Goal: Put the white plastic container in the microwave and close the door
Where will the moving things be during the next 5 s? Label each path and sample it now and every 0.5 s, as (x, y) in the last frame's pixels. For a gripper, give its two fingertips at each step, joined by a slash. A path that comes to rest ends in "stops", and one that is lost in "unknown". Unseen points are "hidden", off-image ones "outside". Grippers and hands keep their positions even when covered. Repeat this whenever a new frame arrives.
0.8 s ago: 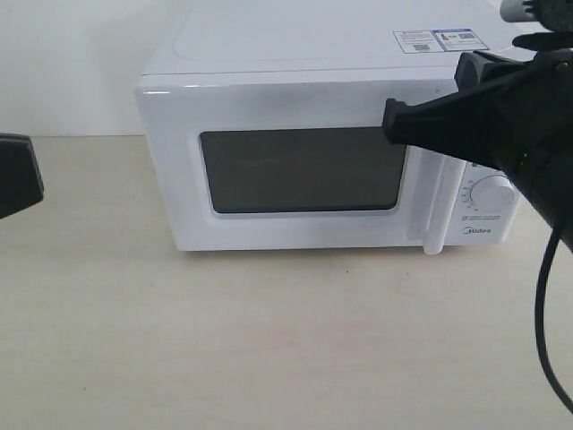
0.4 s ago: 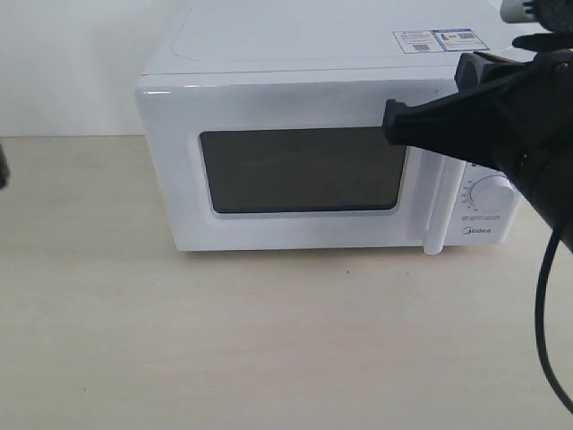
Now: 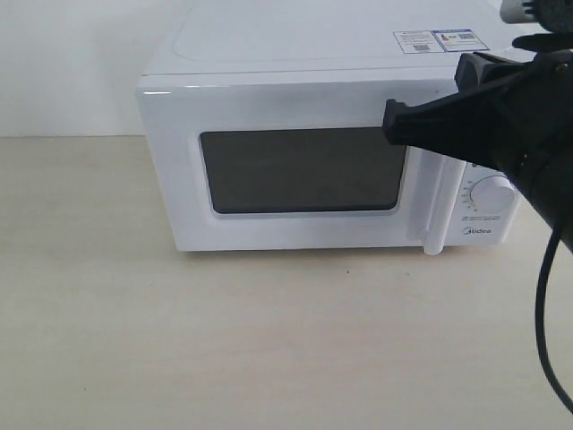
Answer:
robot's right gripper: (467, 59)/(468, 59) (467, 59)/(468, 59) (467, 59)/(468, 59) (467, 60)/(467, 60) (467, 60)/(467, 60) (466, 61)/(467, 61) (466, 61)/(467, 61) (533, 24)/(533, 24) outside outside outside

